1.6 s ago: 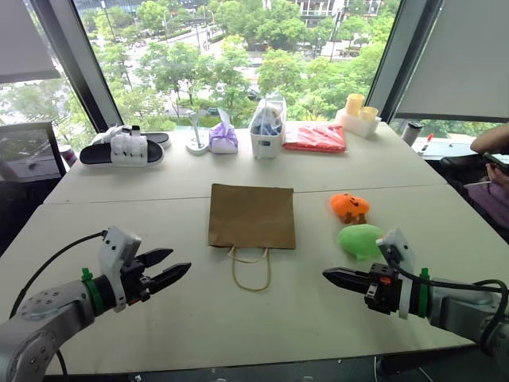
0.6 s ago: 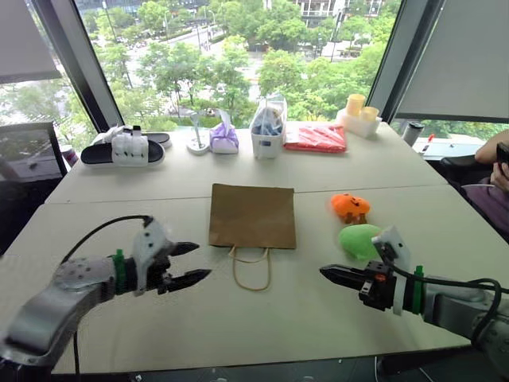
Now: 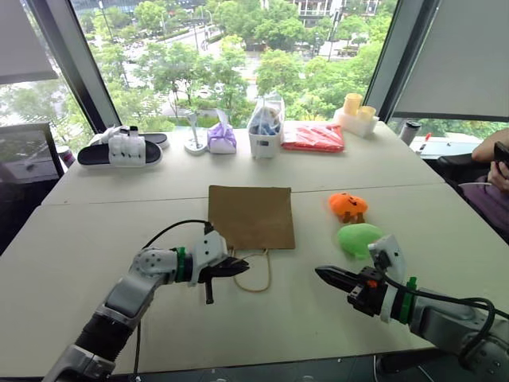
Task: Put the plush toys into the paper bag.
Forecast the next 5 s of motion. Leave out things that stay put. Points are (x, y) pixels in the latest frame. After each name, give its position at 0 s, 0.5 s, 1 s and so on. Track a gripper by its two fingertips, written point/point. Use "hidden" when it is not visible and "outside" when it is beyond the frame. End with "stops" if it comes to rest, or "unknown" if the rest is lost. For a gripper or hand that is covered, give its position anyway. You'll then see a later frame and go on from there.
brown paper bag: (251, 218) (254, 220) (257, 223) (257, 222) (254, 215) (254, 213) (259, 212) (259, 212) (259, 215) (256, 221) (254, 223)
green plush toy: (362, 240) (360, 239) (358, 239) (356, 238) (352, 237) (353, 237) (356, 237) (355, 234) (297, 222) (274, 223) (264, 226)
orange pumpkin plush toy: (348, 207) (345, 206) (343, 206) (340, 205) (336, 204) (338, 204) stops
left gripper: (250, 267)/(248, 263) (262, 239)/(260, 235) (274, 210)/(272, 207) (290, 181)/(288, 179) (296, 174)/(294, 171) (282, 178)/(280, 176) (282, 182)/(281, 180) (282, 179)/(281, 177) (290, 179)/(288, 177) (288, 169)/(287, 167) (283, 167)/(281, 165)
right gripper: (314, 270)/(317, 267) (291, 256)/(294, 254) (268, 242)/(270, 240) (252, 233)/(256, 231) (251, 232)/(256, 227) (272, 222)/(281, 217) (331, 231)/(359, 221) (344, 237)/(358, 229) (294, 228)/(304, 220) (269, 229)/(281, 217) (302, 208)/(322, 196)

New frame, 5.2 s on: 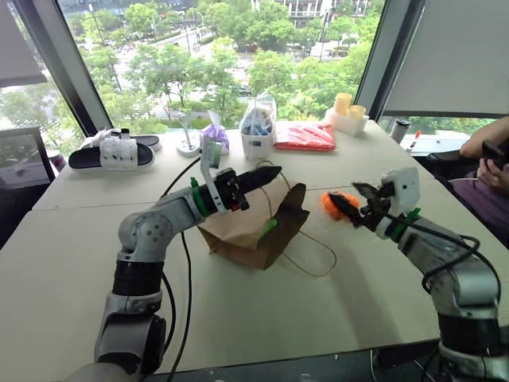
brown paper bag: (254, 224) (253, 225) (252, 223) (251, 220) (251, 216) (253, 214) (253, 214) (269, 215) (290, 216) (286, 214) (270, 210)
green plush toy: (261, 227) (259, 227) (258, 227) hidden hidden hidden hidden hidden hidden hidden (270, 209)
orange pumpkin plush toy: (340, 205) (335, 201) (320, 207) (287, 218) (269, 219) (268, 219) (268, 221) (276, 221) (286, 217) (280, 211) (267, 205)
left gripper: (282, 169)/(280, 166) (280, 170)/(278, 169) (282, 167)/(280, 165) (283, 156)/(280, 155) (273, 139)/(271, 138) (267, 131)/(265, 130) (269, 133)/(266, 131) (269, 136)/(267, 134) (271, 145)/(268, 144) (257, 158)/(255, 157) (234, 180)/(228, 177)
right gripper: (328, 193)/(352, 183) (325, 203)/(338, 190) (317, 213)/(325, 202) (282, 223)/(292, 210) (266, 231)/(285, 212) (303, 234)/(328, 222) (324, 239)/(336, 235) (331, 213)/(334, 212) (339, 179)/(343, 176) (335, 193)/(338, 191) (317, 219)/(319, 217)

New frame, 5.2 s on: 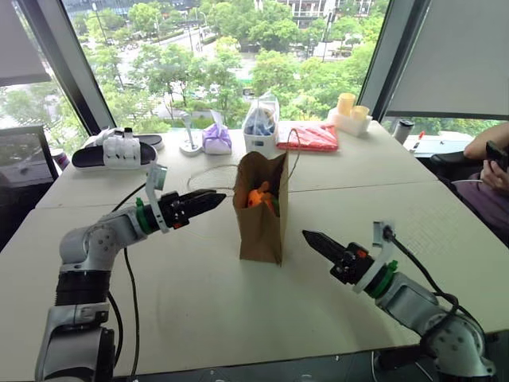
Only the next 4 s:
brown paper bag: (262, 208) (262, 208) (264, 207) (269, 204) (280, 204) (293, 205) (301, 209) (295, 207) (290, 206)
orange pumpkin plush toy: (261, 202) (261, 202) (263, 201) (267, 198) hidden hidden (309, 201) hidden hidden
left gripper: (227, 195)/(217, 190) (241, 213)/(226, 199) (262, 225)/(243, 205) (281, 226)/(258, 204) (282, 214)/(264, 196) (283, 199)/(272, 189) (282, 195)/(278, 191) (259, 200)/(253, 190) (251, 199)/(239, 171)
right gripper: (302, 232)/(305, 230) (291, 226)/(293, 224) (275, 217)/(278, 215) (270, 216)/(272, 214) (287, 221)/(289, 219) (309, 227)/(311, 225) (330, 246)/(332, 244) (330, 255)/(333, 254) (322, 254)/(324, 252)

